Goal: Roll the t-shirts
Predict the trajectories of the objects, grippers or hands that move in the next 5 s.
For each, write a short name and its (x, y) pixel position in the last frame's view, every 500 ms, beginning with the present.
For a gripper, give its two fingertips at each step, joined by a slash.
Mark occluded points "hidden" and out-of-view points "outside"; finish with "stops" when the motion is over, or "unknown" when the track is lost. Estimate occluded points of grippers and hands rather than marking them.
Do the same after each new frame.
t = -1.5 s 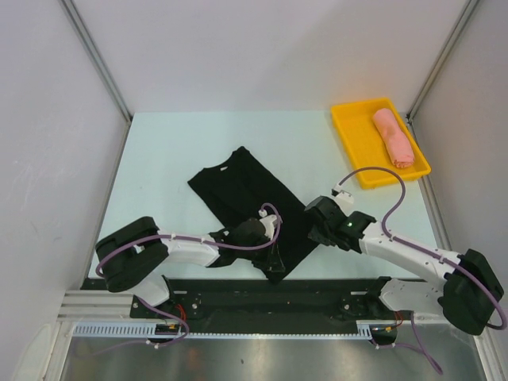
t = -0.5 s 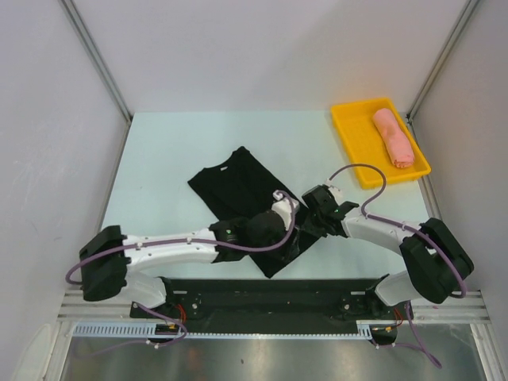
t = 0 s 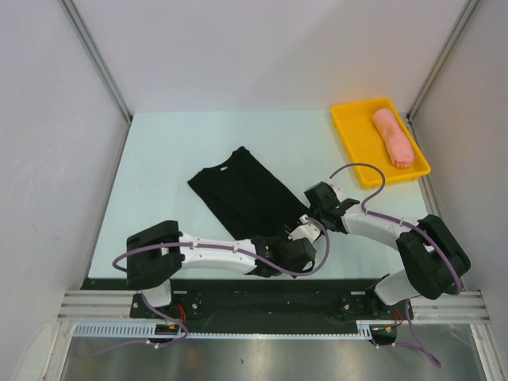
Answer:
black t-shirt: (253, 209) (255, 210) (257, 212) (259, 216) (259, 217) (258, 217) (257, 216) (256, 215) (257, 216) (260, 219) (261, 222)
robot's left gripper: (282, 248)/(298, 262) (283, 253)/(290, 259) (290, 258)/(290, 258) (293, 264)/(293, 264) (293, 264)/(293, 264) (287, 261)/(295, 262) (276, 240)/(289, 246) (275, 253)/(292, 268) (280, 258)/(281, 259) (295, 267)/(295, 267) (293, 268)/(293, 268)
robot's right gripper: (302, 228)/(305, 229) (300, 225)/(308, 228) (316, 208)/(330, 217) (316, 238)/(328, 245) (314, 239)/(318, 242) (313, 237)/(315, 238) (309, 234)/(311, 235) (308, 233)/(309, 234) (301, 227)/(314, 235) (318, 215)/(334, 226) (318, 240)/(325, 243)

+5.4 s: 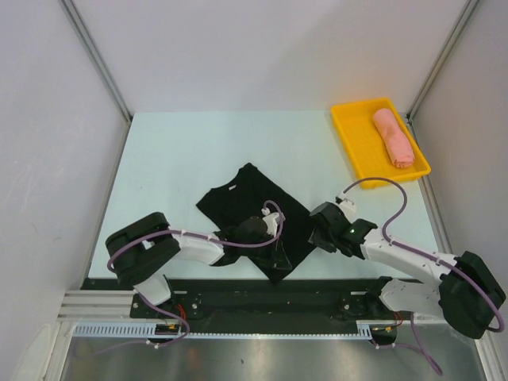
robot's left gripper: (290, 266)/(290, 266) (275, 258)/(295, 264) (267, 242)/(290, 255) (276, 247)/(292, 262) (283, 255)/(284, 255) (296, 265)/(296, 265) (295, 266)/(295, 266) (292, 263)/(292, 263) (281, 252)/(292, 258) (274, 242)/(288, 250) (279, 245)/(294, 257)
robot's right gripper: (310, 239)/(317, 242) (304, 232)/(310, 235) (300, 226)/(305, 229) (297, 221)/(302, 224) (297, 218)/(303, 223) (312, 210)/(321, 215) (323, 240)/(325, 241) (311, 240)/(313, 241) (305, 232)/(307, 233) (298, 225)/(300, 226) (296, 223)/(297, 224)

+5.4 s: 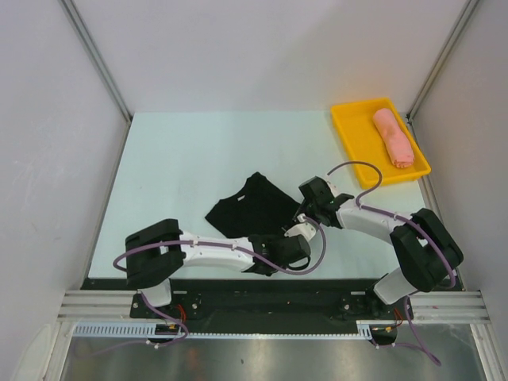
black t-shirt: (263, 224) (269, 228) (276, 236) (276, 237) (274, 235) (273, 234) (272, 233) (274, 233) (271, 232) (267, 230) (265, 229)
robot's left gripper: (280, 246)/(286, 252) (293, 257)/(293, 257) (297, 265)/(297, 265) (292, 263)/(297, 266) (277, 245)/(291, 253) (281, 246)/(298, 259) (285, 253)/(288, 256) (290, 256)/(290, 256) (283, 251)/(283, 251) (276, 247)/(276, 247) (272, 244)/(272, 244)
robot's right gripper: (293, 221)/(298, 224) (310, 209)/(319, 215) (326, 240)/(331, 243) (314, 242)/(319, 244) (306, 235)/(311, 237) (299, 227)/(303, 230) (295, 223)/(300, 226) (312, 209)/(320, 214) (318, 236)/(324, 239) (302, 230)/(308, 233) (295, 223)/(303, 227)

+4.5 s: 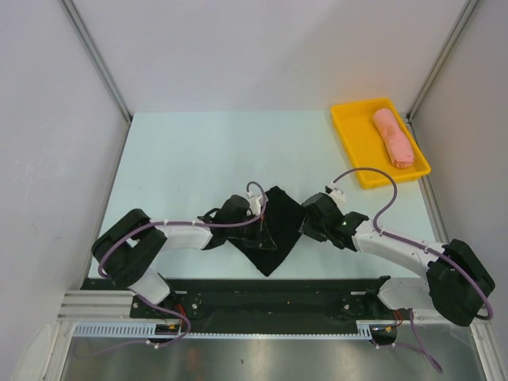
black t-shirt: (267, 230) (265, 229) (264, 227) (264, 227) (265, 227) (280, 235) (282, 236) (279, 234) (277, 233) stops
robot's left gripper: (275, 246)/(275, 246) (271, 243)/(271, 243) (253, 231)/(266, 234) (267, 237)/(284, 249) (272, 244)/(272, 244) (290, 255)/(290, 255) (285, 252)/(285, 252) (281, 248)/(281, 248) (276, 245)/(280, 246) (262, 226)/(276, 233) (269, 235)/(279, 243)
robot's right gripper: (300, 228)/(306, 231) (293, 222)/(301, 226) (285, 217)/(297, 222) (282, 215)/(296, 222) (285, 215)/(298, 221) (307, 212)/(320, 220) (309, 229)/(321, 235) (305, 224)/(314, 230) (302, 219)/(305, 221) (296, 214)/(298, 216) (291, 211)/(297, 215)

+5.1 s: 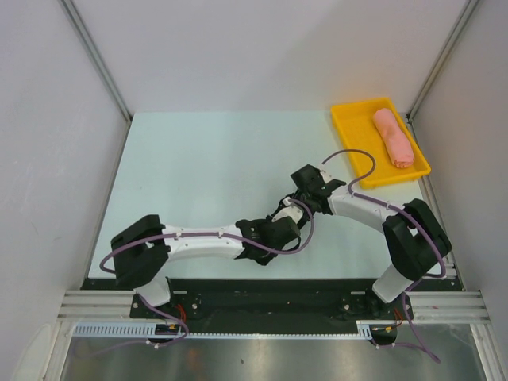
black t-shirt: (275, 229) (281, 231) (281, 232) (279, 231) (278, 228) (279, 226) (279, 226) (278, 224) (280, 221) (287, 212) (323, 163)
robot's left gripper: (269, 237)/(275, 241) (281, 244)/(283, 246) (280, 247)/(282, 247) (270, 241)/(272, 241) (267, 238)/(269, 238) (265, 236)/(267, 236) (266, 236)/(267, 236) (265, 235)/(267, 235) (259, 232)/(266, 231) (247, 214)/(256, 215) (242, 222)/(249, 226)
robot's right gripper: (289, 211)/(297, 215) (301, 197)/(316, 206) (306, 216)/(318, 221) (292, 218)/(307, 223) (288, 216)/(307, 222) (283, 214)/(300, 220) (281, 215)/(299, 224) (279, 216)/(291, 224) (282, 216)/(284, 217) (288, 209)/(293, 209) (319, 155)/(323, 153)

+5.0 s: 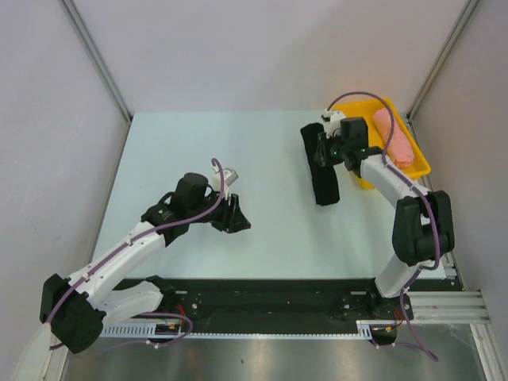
black t-shirt: (320, 164) (353, 150) (358, 138) (366, 146) (371, 148) (377, 145) (380, 144) stops
robot's right gripper: (317, 158)/(321, 157) (350, 144)/(354, 143) (355, 131)/(359, 130) (362, 142)/(366, 141) (367, 144)/(371, 142) (375, 140)/(379, 138) (379, 139)/(383, 137) (381, 139)/(386, 136) (374, 142)/(396, 131) (374, 137)/(396, 126) (369, 124)/(395, 118)

